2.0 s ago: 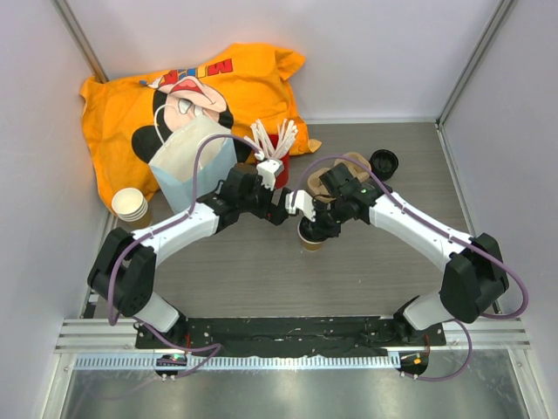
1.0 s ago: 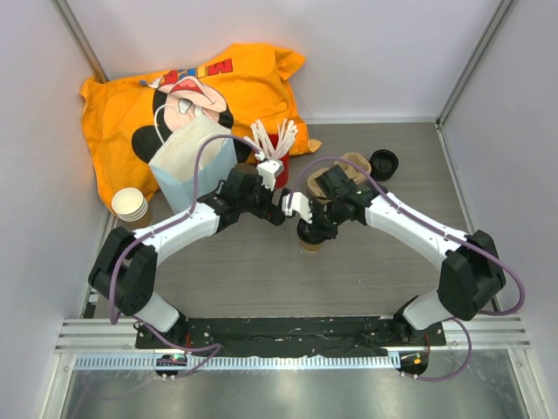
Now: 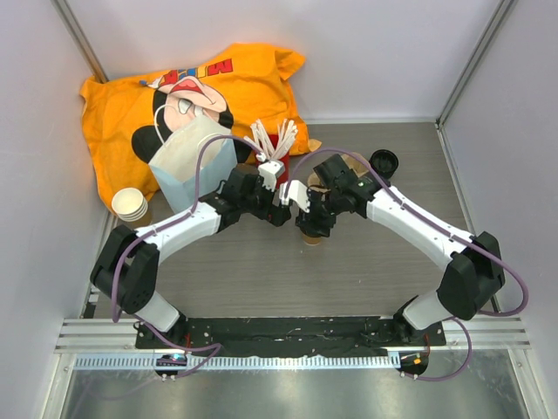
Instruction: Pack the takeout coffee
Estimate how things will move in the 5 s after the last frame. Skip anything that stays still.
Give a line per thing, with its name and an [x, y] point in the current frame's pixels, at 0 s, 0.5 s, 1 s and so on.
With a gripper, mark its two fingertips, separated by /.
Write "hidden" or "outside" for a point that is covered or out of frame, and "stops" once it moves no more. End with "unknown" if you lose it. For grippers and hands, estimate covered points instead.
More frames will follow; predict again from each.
robot's left gripper: [267, 202]/[290, 215] [280, 196]/[303, 207] [287, 205]/[308, 214] [286, 209]/[308, 217] [286, 209]/[308, 217] [288, 208]/[309, 216] [296, 202]/[316, 209] [299, 211]/[317, 218] [301, 213]/[317, 219] [311, 214]/[317, 216] [310, 212]/[320, 216]
robot's right gripper: [309, 233]/[311, 214] [330, 211]/[337, 192] [336, 217]/[345, 199] [336, 217]/[346, 199] [336, 218]/[346, 201] [333, 220]/[343, 204] [334, 218]/[345, 202] [336, 217]/[347, 202] [336, 217]/[347, 202] [335, 216]/[346, 202] [337, 216]/[349, 206]

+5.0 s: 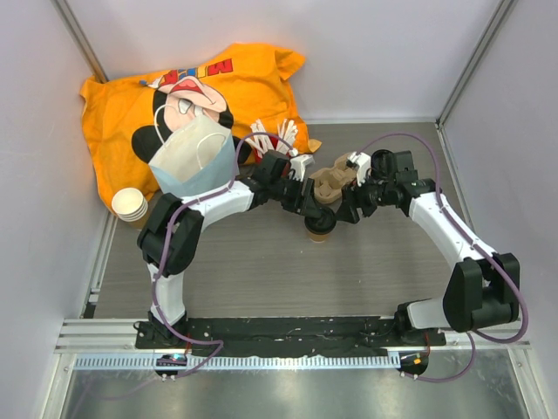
robot's right gripper: [336, 216]/[348, 205] [338, 216]/[348, 212] [334, 214]/[340, 214] [335, 211]/[338, 211] [334, 212]/[338, 211] [333, 213]/[338, 211] [344, 213]/[353, 209] [340, 232]/[347, 229] [339, 228]/[346, 225] stops

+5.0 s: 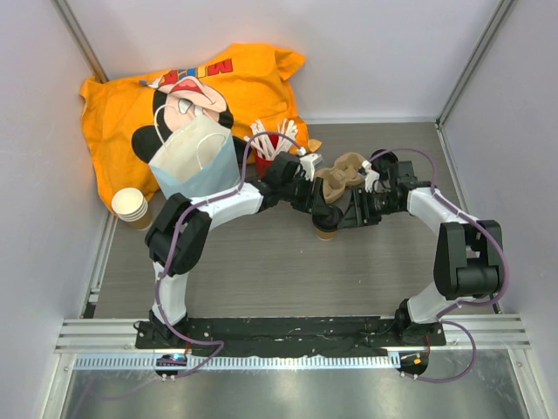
robot's left gripper: [319, 211]/[328, 214] [316, 209]/[328, 213] [310, 210]/[327, 214] [310, 215]/[327, 219] [302, 210]/[321, 213] [296, 208]/[314, 212] [292, 216]/[310, 220] [292, 216]/[310, 220] [291, 217]/[308, 221] stops
robot's right gripper: [339, 226]/[349, 225] [339, 212]/[347, 212] [335, 212]/[344, 213] [331, 214]/[340, 214] [332, 216]/[342, 216] [326, 220]/[336, 219] [325, 222]/[336, 220] stops

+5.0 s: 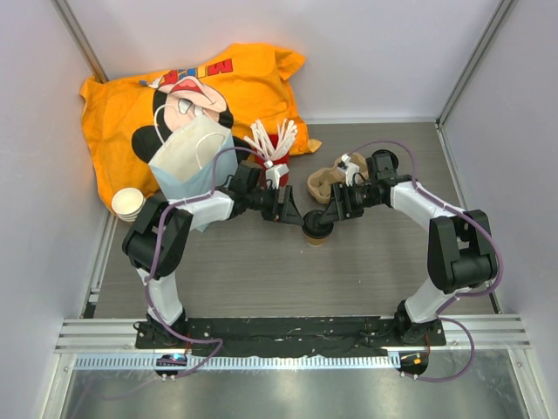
robot's left gripper: [290, 221]/[303, 222] [299, 216]/[309, 219] [293, 211]/[308, 216] [294, 203]/[309, 208] [300, 162]/[314, 175] [287, 158]/[301, 178] [215, 152]/[243, 175] [193, 163]/[223, 180] [188, 163]/[218, 178] stops
robot's right gripper: [321, 222]/[333, 219] [321, 222]/[333, 219] [321, 221]/[333, 218] [325, 217]/[343, 209] [341, 157]/[368, 139] [338, 191]/[352, 171] [326, 222]/[331, 202] [317, 227]/[319, 214] [320, 233]/[322, 221] [320, 233]/[322, 223] [319, 230]/[319, 227]

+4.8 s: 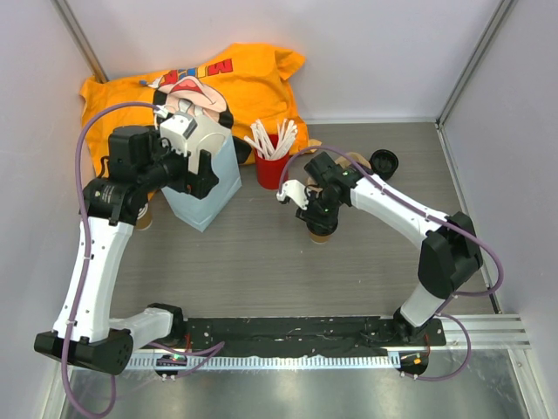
brown coffee cup with black lid: [322, 225] [323, 225] [325, 224] [326, 199] [323, 171] [320, 155] [317, 145] [310, 142] [300, 144] [289, 147] [269, 168]
light blue paper bag: [195, 171] [195, 171] [195, 171] [195, 171] [196, 172] [200, 177] [218, 194] [243, 215] [246, 218] stops
robot's left gripper: [188, 164]/[218, 178] [188, 164]/[218, 178] [187, 164]/[217, 178] [182, 153]/[213, 168] [186, 141]/[215, 160] [207, 150]/[208, 151] [219, 158]/[219, 158] [253, 196]/[253, 196] [253, 182]/[267, 212] [218, 149]/[242, 180] [201, 147]/[228, 171]
robot's right gripper: [318, 231]/[319, 224] [320, 229]/[320, 227] [322, 230]/[323, 228] [321, 208]/[322, 206] [326, 171]/[327, 169] [327, 167]/[328, 165] [322, 150]/[323, 148] [322, 149]/[323, 147] [318, 141]/[320, 138] [296, 152]/[297, 150] [269, 175]/[270, 174]

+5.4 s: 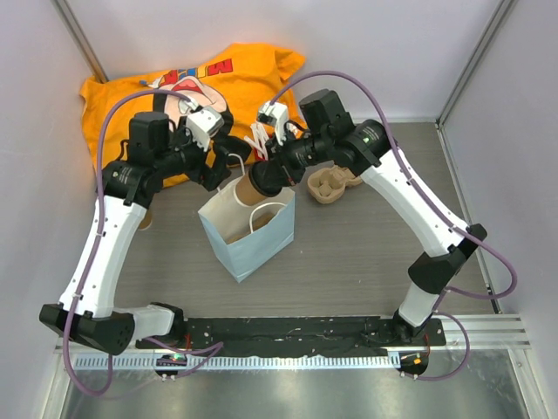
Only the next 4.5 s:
brown coffee cup with black lid: [260, 182] [255, 194] [258, 201] [261, 207] stops
robot's left gripper: [208, 151]/[231, 171] [216, 156]/[231, 168] [221, 159]/[227, 163] [218, 160]/[223, 162] [215, 159]/[219, 160] [215, 159]/[219, 160] [213, 157]/[216, 158] stops
robot's right gripper: [262, 184]/[263, 183] [255, 195]/[256, 193] [255, 204]/[256, 203] [257, 206]/[258, 205] [260, 209]/[261, 208] [260, 210]/[261, 209] [261, 212]/[262, 210] stops

